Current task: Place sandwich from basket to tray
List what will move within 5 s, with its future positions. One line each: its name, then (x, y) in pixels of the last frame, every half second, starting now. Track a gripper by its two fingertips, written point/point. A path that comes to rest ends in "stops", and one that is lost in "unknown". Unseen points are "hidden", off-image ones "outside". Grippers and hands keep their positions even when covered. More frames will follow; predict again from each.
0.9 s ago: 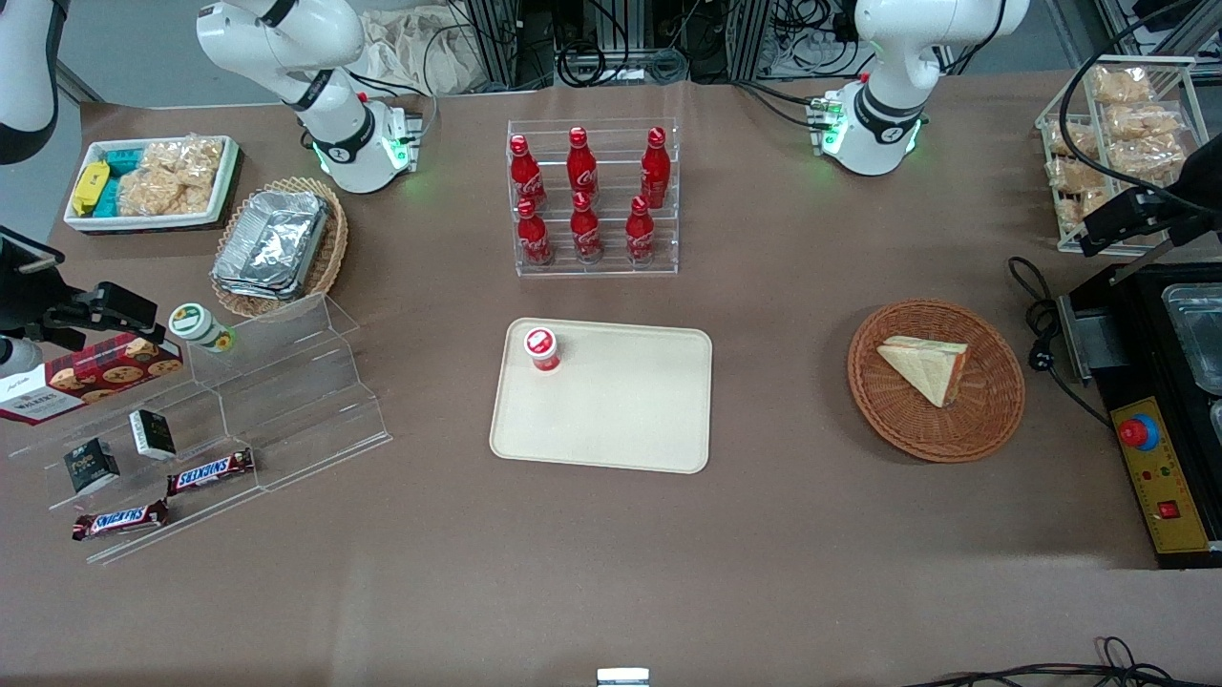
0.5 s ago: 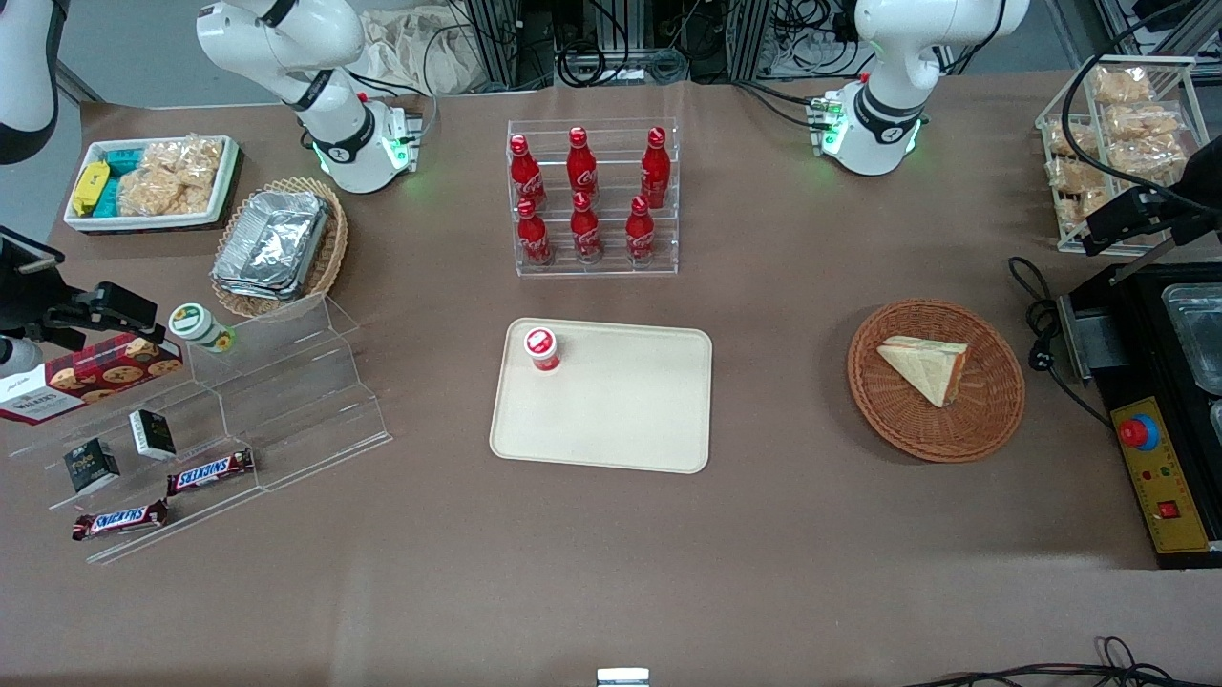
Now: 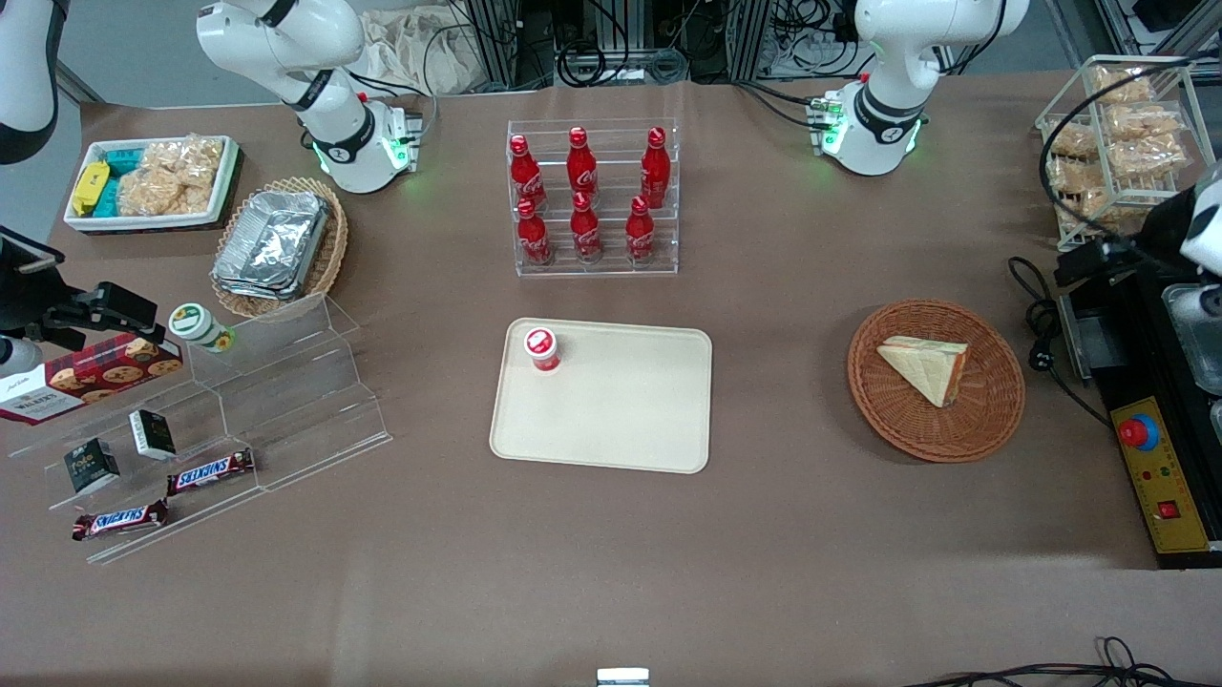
wrapped triangular sandwich: (926, 366) (926, 366) (926, 366) (926, 366) (926, 366) (929, 374) (962, 353) (940, 284) (800, 283) (731, 343) hidden
gripper: (1063, 291)/(1134, 280) (1008, 350)/(1064, 331) (962, 380)/(1008, 358) (941, 389)/(983, 366) (931, 393)/(964, 371) (947, 394)/(957, 387) (980, 378)/(993, 372) (948, 298)/(966, 292) (798, 287)/(817, 282) (725, 367)/(741, 365) (692, 391)/(706, 390)

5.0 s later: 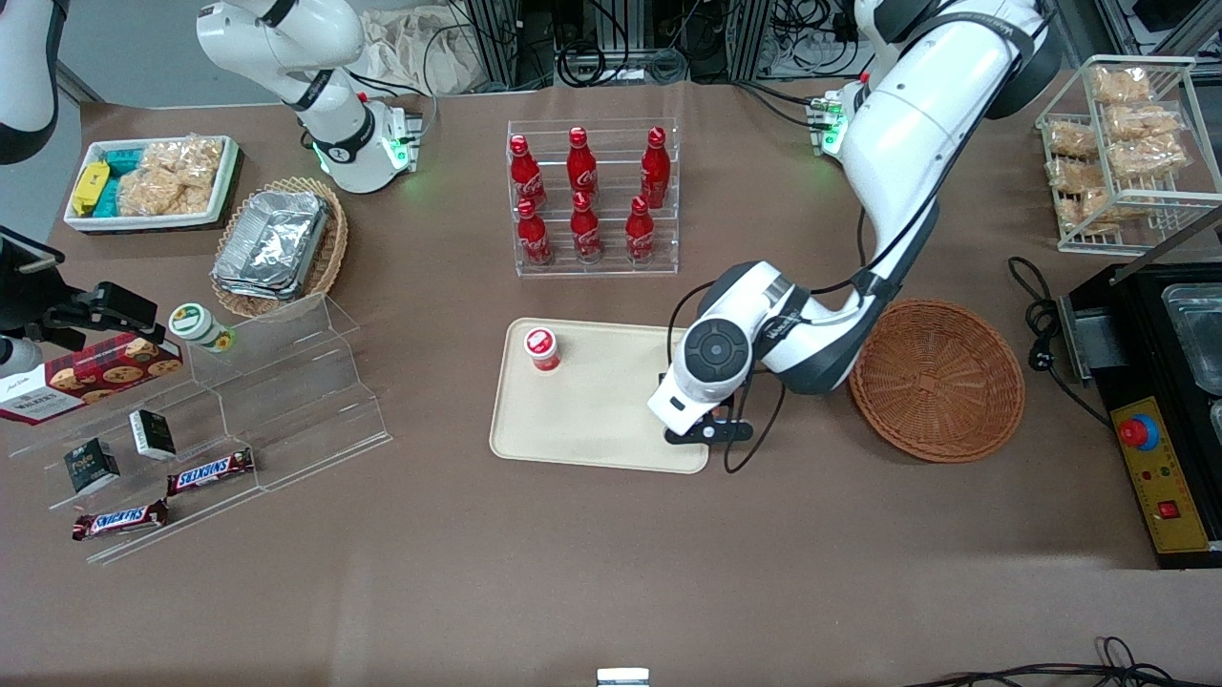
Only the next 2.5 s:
gripper: (693, 390)/(707, 389) (672, 400)/(698, 399) (664, 413)/(718, 403) (768, 410)/(829, 383) (894, 356)/(965, 329) (1016, 296)/(1094, 282)

